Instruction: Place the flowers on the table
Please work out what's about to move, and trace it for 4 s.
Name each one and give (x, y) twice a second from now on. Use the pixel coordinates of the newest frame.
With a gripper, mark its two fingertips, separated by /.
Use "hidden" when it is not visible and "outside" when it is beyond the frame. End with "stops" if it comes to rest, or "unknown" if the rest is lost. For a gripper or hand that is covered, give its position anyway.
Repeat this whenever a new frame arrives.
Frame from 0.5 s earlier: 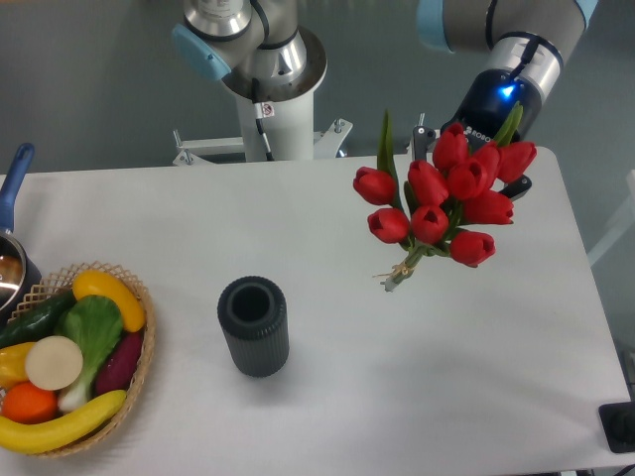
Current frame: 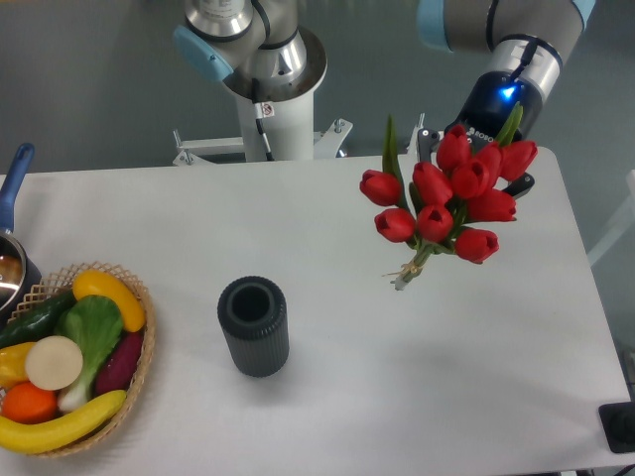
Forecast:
red tulip bouquet: (449, 198) (437, 236) (425, 273) (410, 297) (403, 304) (398, 311) (400, 316) (403, 321) (405, 325)
gripper: (441, 242)/(421, 232) (490, 238)/(469, 233) (460, 270)/(442, 265) (435, 289)/(421, 282) (420, 298)/(408, 290) (416, 306)/(401, 296) (461, 303)/(411, 276) (499, 259)/(436, 240) (531, 196)/(472, 171)

